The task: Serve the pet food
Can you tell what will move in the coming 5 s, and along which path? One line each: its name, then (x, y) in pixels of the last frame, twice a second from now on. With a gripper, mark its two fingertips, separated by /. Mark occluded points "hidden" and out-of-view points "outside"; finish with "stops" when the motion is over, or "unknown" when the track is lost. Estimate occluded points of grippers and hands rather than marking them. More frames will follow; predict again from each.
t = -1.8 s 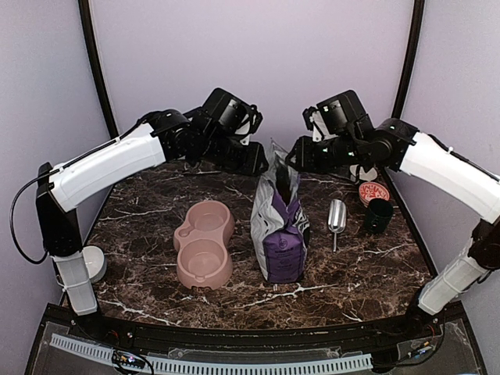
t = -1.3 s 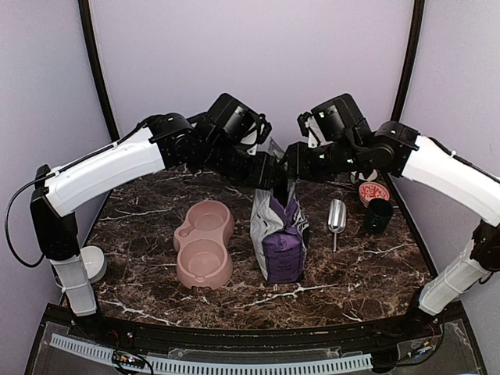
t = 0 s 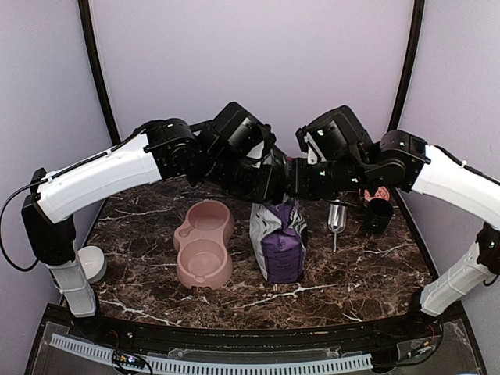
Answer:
robot's left gripper: (274, 193)/(274, 193) (266, 188)/(266, 188) (252, 178)/(272, 181) (253, 162)/(268, 164) (268, 163)/(268, 163) (258, 164)/(258, 164) (250, 149)/(262, 153) (252, 148)/(271, 155) (218, 165)/(249, 176) (188, 179)/(220, 191) (186, 184)/(217, 197)
robot's right gripper: (284, 186)/(284, 186) (296, 178)/(296, 178) (296, 165)/(316, 167) (286, 157)/(301, 158) (297, 158)/(297, 158) (314, 155)/(314, 155) (311, 150)/(324, 150) (309, 146)/(328, 147) (334, 165)/(358, 166) (344, 188)/(371, 192) (339, 212)/(368, 215)

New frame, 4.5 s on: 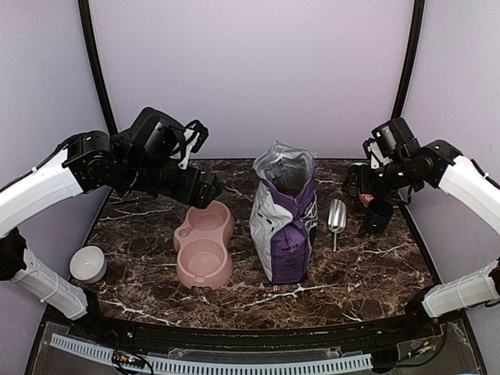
metal scoop: (337, 218) (337, 218) (337, 218) (337, 218) (337, 218) (336, 218) (329, 218) (325, 218) (325, 218) (327, 215) (332, 205)
robot's left gripper: (189, 178)/(221, 190) (186, 184)/(217, 197) (191, 185)/(220, 198) (189, 187)/(217, 201) (190, 185)/(218, 198) (192, 185)/(220, 200) (195, 187)/(223, 202) (197, 189)/(225, 204) (198, 189)/(225, 204) (199, 190)/(226, 204) (203, 183)/(230, 195)
robot's right gripper: (344, 186)/(371, 191) (339, 210)/(368, 213) (334, 219)/(360, 222) (324, 219)/(351, 222) (321, 216)/(348, 221) (316, 221)/(342, 225) (316, 217)/(336, 219) (315, 218)/(329, 220) (315, 218)/(329, 219) (317, 212)/(331, 214) (318, 202)/(332, 205)

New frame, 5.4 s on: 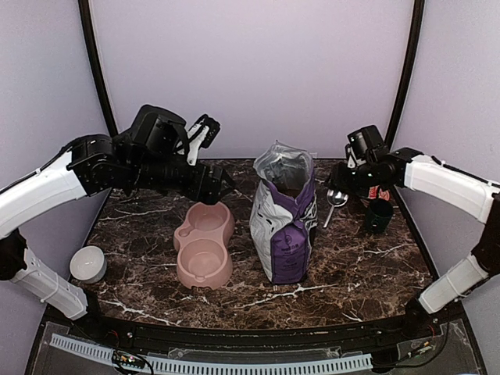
metal scoop: (337, 195) (341, 171) (341, 143) (330, 139) (325, 142) (323, 145) (322, 147) (303, 137) (302, 150) (302, 164) (304, 176)
robot's left gripper: (208, 174)/(235, 185) (231, 147)/(257, 154) (275, 151)/(300, 157) (304, 160)/(325, 164) (320, 165)/(324, 165) (319, 169)/(322, 169) (313, 173)/(316, 174) (286, 168)/(289, 169) (270, 181)/(272, 183) (270, 191)/(271, 194) (272, 201)/(273, 204)
robot's right gripper: (327, 183)/(341, 188) (332, 150)/(344, 159) (332, 115)/(341, 128) (318, 110)/(327, 124) (313, 110)/(321, 125) (314, 115)/(323, 129) (313, 113)/(328, 137) (318, 141)/(336, 155) (317, 178)/(333, 170) (322, 172)/(330, 161) (316, 173)/(319, 168)

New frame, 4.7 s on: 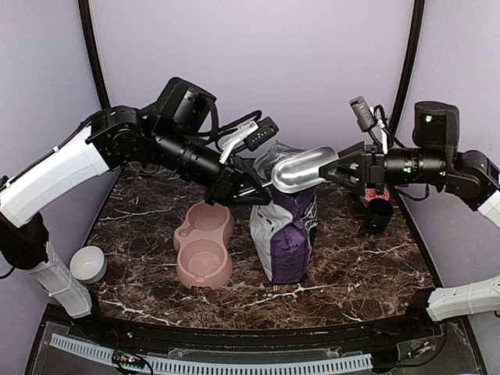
metal scoop: (302, 170) (305, 180) (305, 184) (308, 186) (312, 167) (312, 150) (310, 142) (308, 142) (305, 145) (301, 148) (299, 150)
robot's left gripper: (270, 197)/(271, 200) (274, 204)/(275, 207) (272, 208)/(273, 210) (272, 201)/(276, 213) (259, 170)/(272, 196) (248, 143)/(263, 159) (256, 139)/(267, 148) (261, 141)/(270, 147) (266, 146)/(274, 152) (269, 150)/(275, 155) (270, 148)/(274, 150)
robot's right gripper: (320, 169)/(325, 161) (316, 173)/(317, 169) (313, 175)/(314, 174) (317, 181)/(317, 181) (325, 161)/(325, 161) (326, 142)/(326, 142) (322, 140)/(322, 140) (319, 141)/(319, 141) (315, 144)/(315, 144) (314, 146)/(314, 146) (310, 150)/(310, 150)

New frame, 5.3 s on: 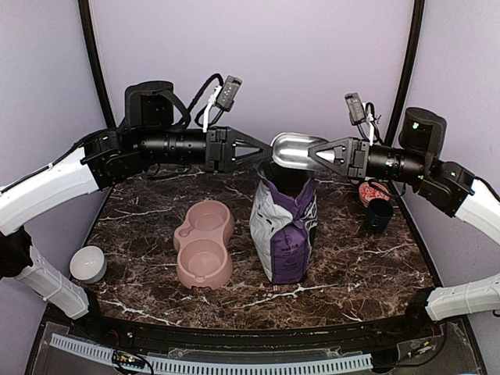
metal scoop: (298, 151) (298, 152) (298, 155) (298, 155) (298, 155) (289, 153) (274, 147) (251, 144) (233, 152) (228, 157) (226, 163)
robot's left gripper: (271, 148)/(274, 150) (270, 148)/(274, 150) (269, 148)/(273, 150) (269, 148)/(272, 150) (270, 151)/(271, 151) (269, 153)/(270, 153) (248, 145)/(249, 145) (222, 141)/(224, 141) (206, 150)/(208, 151) (202, 156)/(204, 156) (200, 161)/(202, 162)
robot's right gripper: (310, 150)/(310, 150) (310, 151)/(310, 151) (310, 153)/(310, 154) (310, 154)/(310, 154) (309, 154)/(309, 154) (305, 156)/(308, 156) (308, 144)/(320, 146) (313, 138)/(332, 143) (293, 155)/(313, 159) (295, 166)/(308, 167) (306, 168)/(306, 168)

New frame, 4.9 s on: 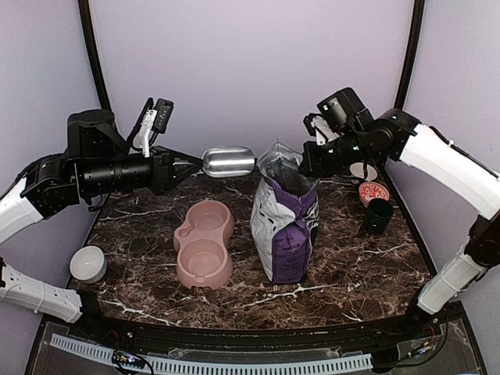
purple and white pet food bag: (285, 215) (301, 210) (335, 200) (330, 203) (319, 210) (295, 237) (292, 254) (299, 250) (305, 246) (306, 244) (307, 242)
metal scoop: (225, 162) (230, 169) (236, 176) (232, 175) (228, 181) (208, 183) (206, 214) (221, 226) (235, 238) (229, 232) (223, 226)
pink double pet bowl: (204, 245) (204, 245) (204, 245) (204, 245) (204, 245) (204, 245) (204, 245) (204, 245) (204, 245) (197, 245) (191, 246)
robot's left gripper: (200, 160)/(202, 161) (210, 169)/(212, 170) (215, 174)/(217, 175) (210, 172)/(212, 172) (208, 179)/(210, 180) (185, 180)/(186, 181) (186, 211)/(188, 211) (201, 232)/(203, 233) (223, 232)/(225, 232) (202, 234)/(204, 234) (190, 214)/(192, 214)
robot's right gripper: (301, 169)/(301, 169) (327, 162)/(327, 162) (343, 147)/(343, 147) (335, 154)/(335, 154) (308, 171)/(308, 171) (261, 213)/(261, 213) (255, 248)/(255, 248) (253, 265)/(253, 265) (277, 246)/(277, 246) (279, 226)/(279, 226) (273, 227)/(273, 227)

